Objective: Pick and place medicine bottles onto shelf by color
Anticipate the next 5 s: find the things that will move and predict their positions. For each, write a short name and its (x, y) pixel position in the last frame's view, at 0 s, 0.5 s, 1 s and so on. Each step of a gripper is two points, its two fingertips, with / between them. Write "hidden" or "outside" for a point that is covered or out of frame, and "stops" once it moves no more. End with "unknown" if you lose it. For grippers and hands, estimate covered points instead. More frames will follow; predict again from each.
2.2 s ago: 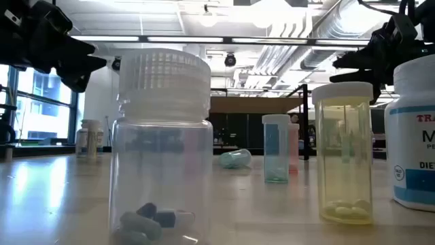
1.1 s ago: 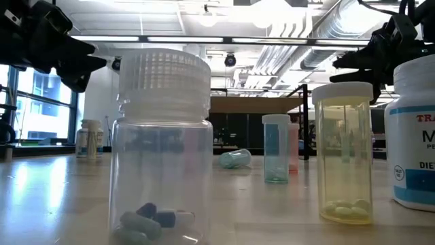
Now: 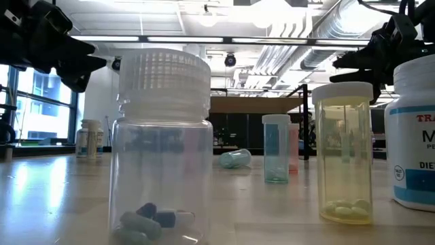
robot's right gripper: (332, 68)/(329, 81) (332, 68)/(329, 81) (332, 68)/(329, 81) (332, 67)/(329, 82) (331, 65)/(329, 82) (341, 45)/(343, 62) (356, 64)/(366, 74) (362, 86)/(372, 93) (360, 108)/(368, 111) (358, 126)/(367, 126) (361, 137)/(370, 135)

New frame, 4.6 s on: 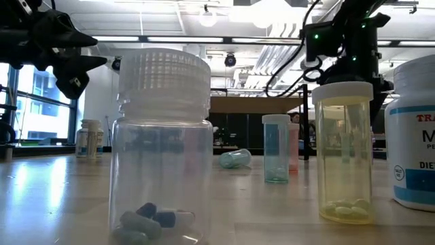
purple pill bottle: (367, 148) (367, 148) (367, 148) (356, 126) (320, 79) (287, 46) (278, 41) (279, 50) (281, 74) (275, 85) (276, 89)
robot's left gripper: (108, 64)/(101, 49) (108, 64)/(101, 49) (108, 64)/(101, 49) (108, 64)/(101, 49) (110, 66)/(104, 51) (111, 66)/(105, 51) (114, 69)/(110, 55) stops
robot's right gripper: (358, 129)/(367, 128) (362, 139)/(370, 137) (363, 139)/(368, 138) (364, 129)/(368, 129) (320, 73)/(326, 77) (283, 35)/(289, 39) (282, 34)/(286, 37) (280, 46)/(283, 47) (281, 67)/(283, 68) (275, 78)/(277, 79) (277, 82)/(279, 82)

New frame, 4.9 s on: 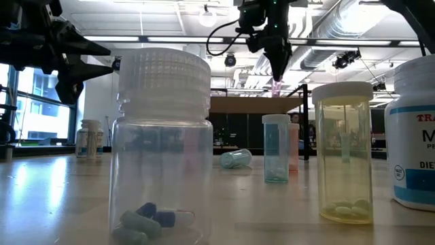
robot's left gripper: (115, 72)/(113, 58) (115, 72)/(113, 58) (115, 72)/(113, 57) (115, 72)/(113, 57) (116, 73)/(114, 53) (116, 45)/(115, 28) (106, 57)/(111, 47) (100, 95)/(111, 89) (97, 112)/(109, 110) (91, 124)/(105, 125) (90, 131)/(99, 133)
robot's right gripper: (277, 81)/(278, 81) (277, 85)/(278, 86) (277, 85)/(278, 86) (274, 85)/(277, 86) (264, 70)/(268, 71) (264, 56)/(268, 58) (270, 49)/(274, 50) (276, 37)/(281, 39) stops

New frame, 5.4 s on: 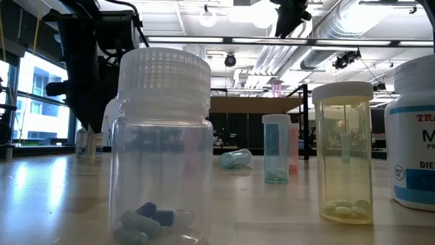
slim whitish pill bottle: (91, 142) (98, 114) (105, 68) (137, 39) hidden hidden hidden hidden hidden hidden hidden
robot's left gripper: (93, 131)/(97, 132) (100, 104)/(104, 104) (106, 60)/(110, 60) (134, 31)/(138, 31) (156, 45)/(159, 45) (167, 71)/(171, 71) (170, 78)/(173, 78) (172, 85)/(176, 85) (172, 85)/(177, 85) (171, 84)/(178, 84) (171, 68)/(178, 66)

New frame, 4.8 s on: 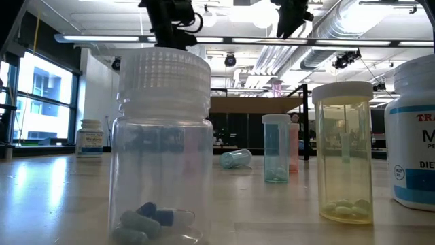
robot's left gripper: (170, 76)/(177, 75) (172, 52)/(178, 49) (169, 57)/(175, 51) (169, 61)/(174, 53) (168, 51)/(170, 40) (150, 27)/(148, 8) (125, 5)/outside (128, 6)/outside (132, 9)/outside stops
robot's right gripper: (278, 38)/(283, 40) (277, 35)/(282, 40) (280, 20)/(285, 26) (293, 10)/(297, 21) (293, 7)/(299, 21) (310, 11)/(318, 29) (295, 30)/(297, 50) (284, 77)/(282, 86) (282, 120)/(282, 123) (289, 133)/(290, 135) (289, 133)/(289, 135)

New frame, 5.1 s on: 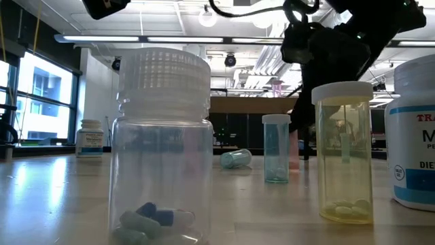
red pill bottle: (290, 146) (249, 91) (222, 52) (235, 48) (251, 68) (253, 87) (254, 93) stops
robot's left gripper: (134, 11)/outside (152, 25)/(151, 9) (157, 19)/(158, 6) (162, 29)/(164, 19) (166, 35)/(170, 26) (173, 32)/(178, 24) (173, 32)/(178, 24) (171, 34)/(176, 26) (168, 37)/(172, 29) (145, 56)/(151, 50) (88, 72)/(93, 69)
robot's right gripper: (288, 131)/(289, 133) (249, 75)/(252, 80) (223, 42)/(226, 47) (235, 41)/(238, 43) (249, 61)/(251, 63) (250, 86)/(252, 87) (253, 89)/(255, 91) (255, 90)/(258, 92) (252, 82)/(255, 84) (249, 72)/(252, 74) (249, 68)/(252, 71)

